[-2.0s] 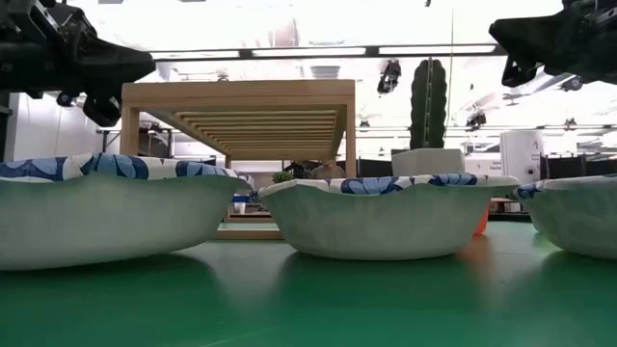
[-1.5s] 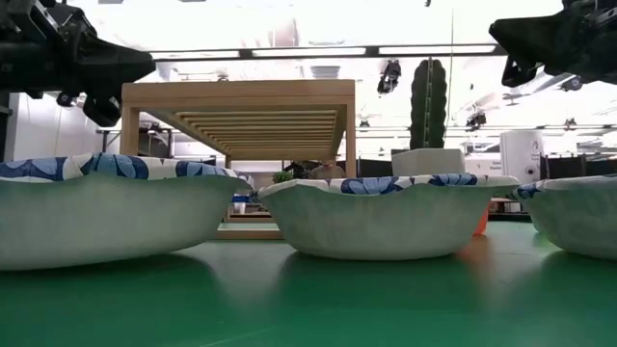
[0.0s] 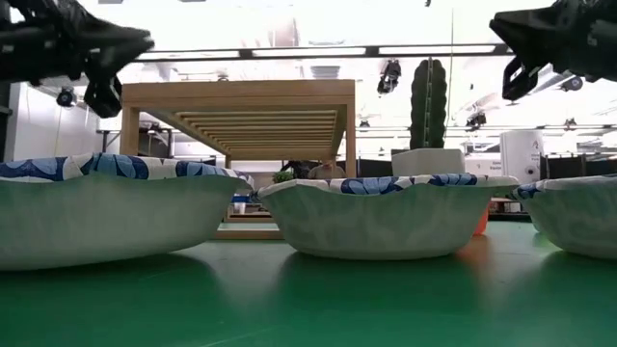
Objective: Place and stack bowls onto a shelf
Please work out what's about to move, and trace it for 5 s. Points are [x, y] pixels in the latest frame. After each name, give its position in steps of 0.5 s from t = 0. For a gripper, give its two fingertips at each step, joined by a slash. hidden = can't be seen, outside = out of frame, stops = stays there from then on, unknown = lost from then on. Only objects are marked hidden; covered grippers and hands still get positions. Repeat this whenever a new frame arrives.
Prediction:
blue-patterned paper bowl: [603, 216] [603, 216] [603, 216] [603, 216] [603, 216] [603, 216] [603, 216] [603, 216] [603, 211] [605, 185] [606, 158]
blue-patterned paper bowl: [386, 216] [386, 216] [386, 216] [386, 216] [386, 216] [386, 216] [386, 216] [386, 216] [384, 216] [376, 216] [368, 216]
robot's left gripper: [150, 39]/[148, 34] [143, 16]/[141, 10] [147, 38]/[146, 34] [150, 44]/[150, 39] stops
robot's right gripper: [482, 37]/[480, 40] [462, 21]/[461, 23] [451, 52]/[450, 55] [505, 81]/[503, 84] [563, 107]/[562, 109] [540, 76]/[538, 80] outside outside outside outside outside

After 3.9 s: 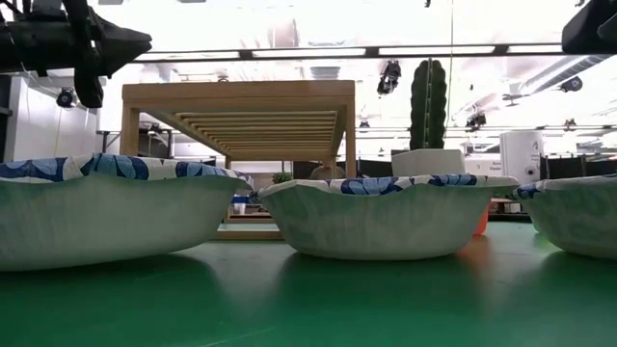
blue-patterned paper bowl: [603, 216] [604, 190] [606, 164] [577, 133] [427, 83] [308, 43] hidden hidden hidden hidden hidden
blue-patterned paper bowl: [386, 216] [378, 216] [370, 216] [363, 216] stops
robot's right gripper: outside outside outside outside outside [305, 54]/[305, 54] [291, 106]/[291, 106] [285, 107]/[285, 105] [285, 105]/[286, 104] [285, 105]/[286, 103] [285, 74]/[288, 73]

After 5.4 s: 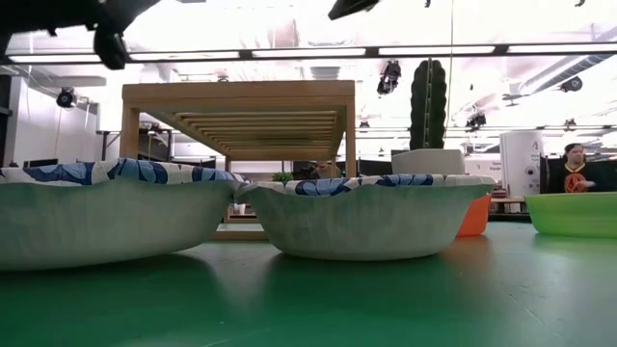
pink plastic bowl: hidden hidden hidden hidden hidden hidden [116, 82] [173, 50] [231, 46] [247, 70] [246, 73]
robot's left gripper: outside [116, 89]/[119, 87] [17, 154]/[20, 154] [29, 185]/[30, 185] [31, 201]/[31, 201] [32, 192]/[32, 192] [78, 103]/[78, 103] outside [232, 24]/[232, 24] [248, 59]/[248, 59] [237, 46]/[236, 44]
robot's right gripper: [331, 10]/[327, 17] outside outside/[398, 7] outside/[398, 6] outside/[398, 5] outside/[398, 5] outside/[398, 5] outside/[418, 11] [469, 0]/[446, 16] outside/[448, 14] outside/[447, 13]

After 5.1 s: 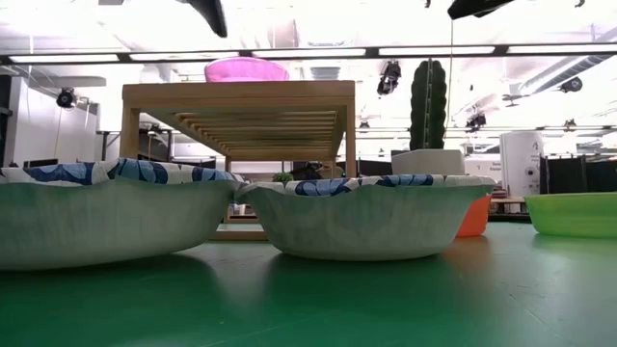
blue-patterned paper bowl: [363, 216] [363, 216] [363, 216] [363, 216] [363, 216] [363, 216] [363, 216] [363, 216] [363, 216] [367, 206] [394, 99]
blue-patterned paper bowl: [82, 214] [82, 214] [82, 214] [82, 214] [82, 214] [82, 214] [82, 214] [82, 214] [82, 214] [69, 214] [75, 219]
pink plastic bowl: [246, 73] [246, 73] [251, 73] [257, 72] stops
robot's left gripper: [222, 38]/[219, 36] [190, 68]/[190, 68] [213, 85]/[213, 85] [211, 56]/[211, 56] [198, 43]/[198, 43] [179, 31]/[179, 31] [178, 14]/[178, 14] [178, 1]/[178, 1] outside stops
robot's right gripper: outside/[446, 14] outside/[442, 15] outside/[438, 10] outside/[433, 14] [428, 1]/[419, 17] outside [396, 16]/[375, 50] [456, 185]/[419, 192] [448, 227]/[415, 227] [426, 225]/[423, 225] [443, 44]/[443, 44]

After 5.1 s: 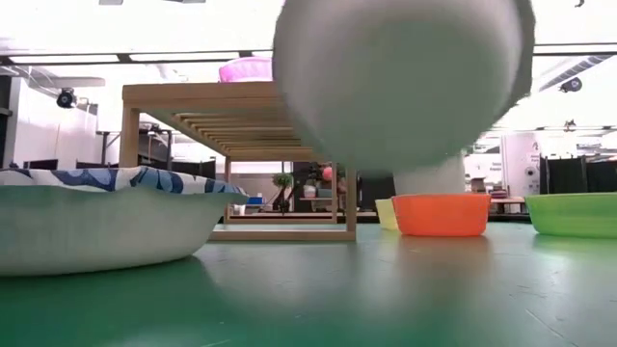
blue-patterned paper bowl: [403, 65] [350, 18] [302, 30] [297, 67] hidden hidden hidden hidden hidden hidden hidden
robot's right gripper: outside outside [308, 33]/[308, 33] [297, 85]/[298, 84] [299, 76]/[301, 73] [335, 23]/[334, 25] [396, 6]/[395, 7] [332, 33]/[333, 33] [298, 87]/[298, 87] [324, 62]/[324, 62] [401, 13]/[401, 13]

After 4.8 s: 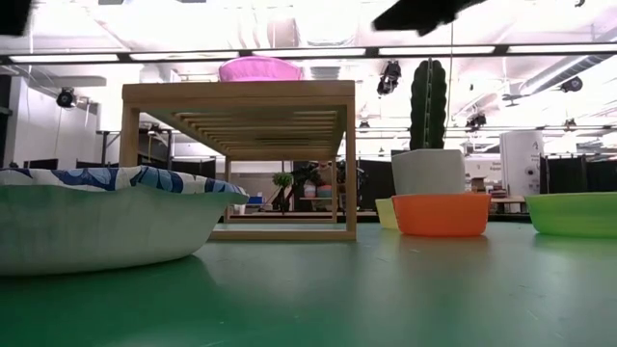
blue-patterned paper bowl: hidden hidden hidden hidden hidden [0, 120] [63, 24] hidden [276, 38] [281, 65] hidden
robot's left gripper: outside outside outside outside outside outside outside outside [267, 36]/[267, 36] [273, 61]/[273, 61] [278, 64]/[279, 62]
robot's right gripper: [369, 25]/[369, 25] outside outside outside outside outside outside outside [420, 3]/[419, 3] [421, 9]/[421, 9] [421, 9]/[421, 9]

